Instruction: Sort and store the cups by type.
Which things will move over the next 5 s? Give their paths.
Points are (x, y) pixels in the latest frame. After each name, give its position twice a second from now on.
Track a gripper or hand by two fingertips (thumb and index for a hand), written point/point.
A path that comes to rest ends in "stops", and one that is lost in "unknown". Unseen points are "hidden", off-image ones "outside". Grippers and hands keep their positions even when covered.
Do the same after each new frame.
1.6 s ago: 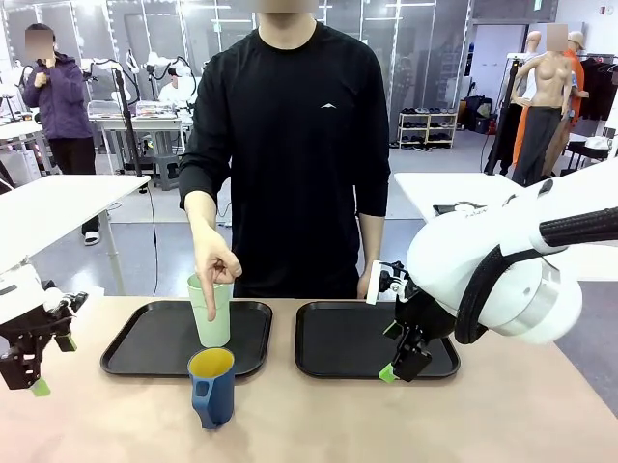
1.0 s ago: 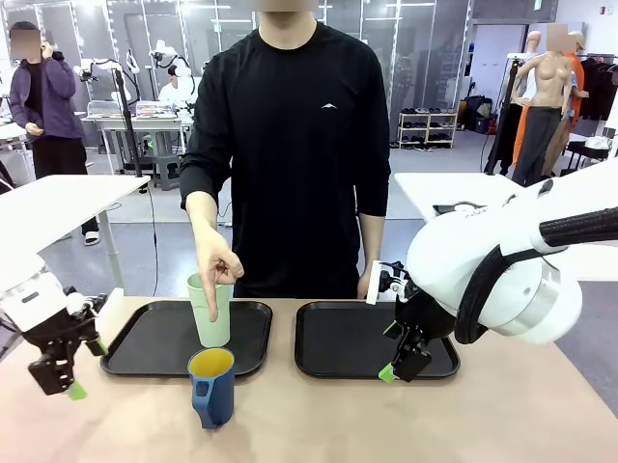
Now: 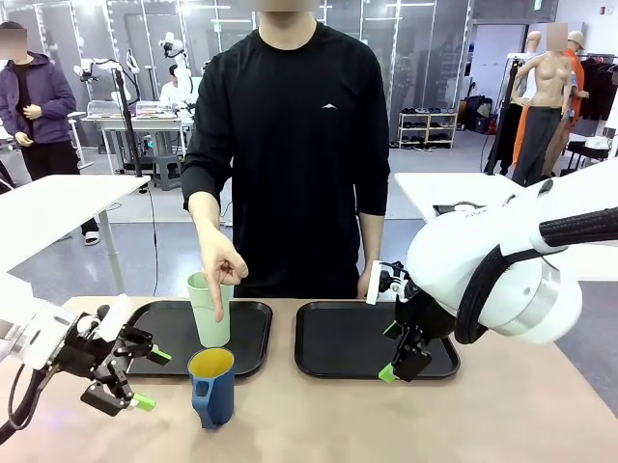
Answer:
blue mug with yellow interior: (211, 388) (211, 388) (211, 388) (211, 388) (211, 388) (211, 388) (212, 388) (213, 387) (214, 386) (217, 384) (218, 373)
hand on the left: (239, 276)/(218, 320) (239, 277)/(219, 321) (239, 278)/(219, 321) (240, 277)/(219, 320) (241, 276)/(220, 320) (243, 276)/(223, 319) (244, 276)/(224, 319) (244, 276)/(224, 320) (243, 274)/(223, 315) (239, 262)/(219, 290) (235, 280)/(224, 299)
robot's left gripper: (154, 406)/(169, 363) (157, 403)/(174, 363) (159, 400)/(174, 361) (160, 400)/(175, 361) (166, 405)/(181, 367) (188, 403)/(199, 366) (202, 404)/(213, 368) (214, 407)/(225, 371) (228, 404)/(235, 377) (232, 402)/(239, 381) (234, 394)/(243, 367)

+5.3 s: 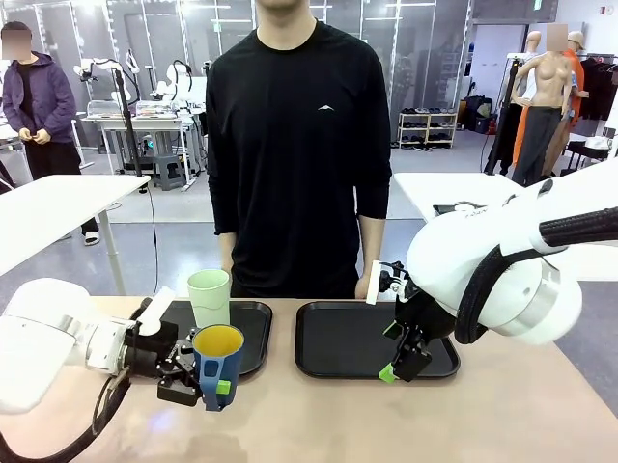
blue mug with yellow interior: (218, 367) (214, 366) (215, 364) (251, 348) (285, 341) (299, 340) (306, 340) (305, 340) (318, 337) (341, 330) (365, 319)
robot's left gripper: (233, 389)/(243, 360) (230, 387)/(241, 359) (231, 387)/(241, 358) (272, 366)/(270, 342) (307, 356)/(301, 334) (320, 359)/(314, 338) (325, 356)/(318, 335) (324, 355)/(317, 334) (331, 354)/(323, 334) (361, 341)/(350, 321) (384, 333)/(371, 314)
robot's right gripper: (388, 340)/(384, 378) (388, 340)/(384, 378) (388, 340)/(384, 378) (388, 340)/(383, 378) (402, 333)/(397, 371) (447, 338)/(441, 372) stops

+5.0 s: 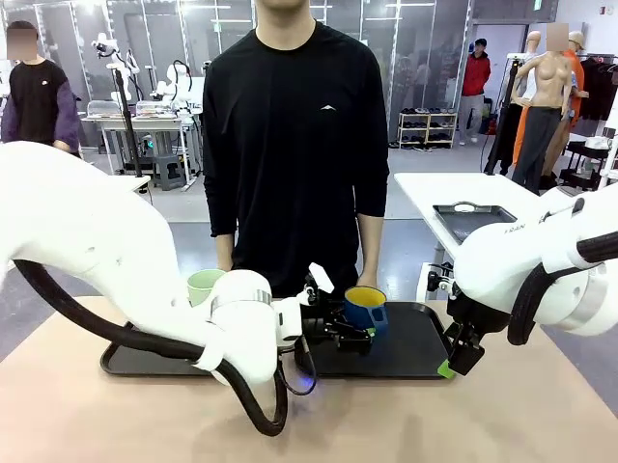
robot's left gripper: (384, 333)/(371, 314) (383, 330)/(370, 312) (382, 333)/(368, 316) (380, 334)/(367, 317) (380, 334)/(367, 317) (381, 334)/(367, 316) (379, 341)/(361, 318) (376, 339)/(358, 316) (365, 336)/(347, 314) (362, 342)/(344, 320) (355, 343)/(337, 319)

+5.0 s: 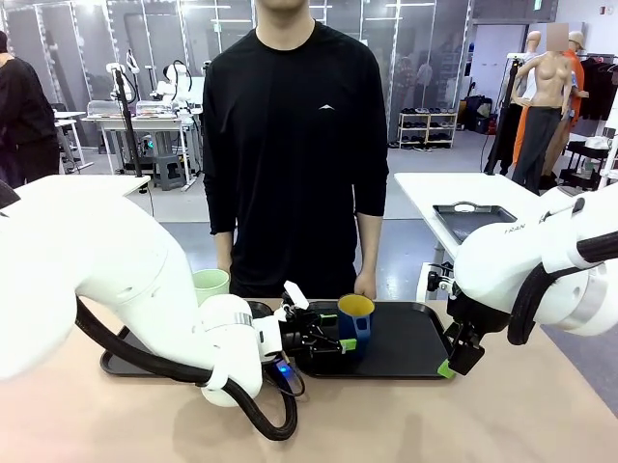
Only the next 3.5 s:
hand on the left: (230, 290)/(225, 304) (227, 288)/(222, 302) (221, 287)/(216, 301) (215, 286)/(210, 300) (209, 286)/(204, 300) (205, 287)/(200, 302) stops
hand on the right: (355, 300)/(363, 311) (350, 300)/(357, 311) (341, 300)/(350, 311) (334, 299)/(342, 309) (326, 298)/(335, 309) stops
robot's left gripper: (355, 343)/(337, 319) (346, 340)/(328, 317) (330, 346)/(312, 321) (325, 352)/(308, 327) (325, 350)/(308, 325) (320, 357)/(304, 331) (272, 391)/(262, 356) (207, 382)/(198, 347)

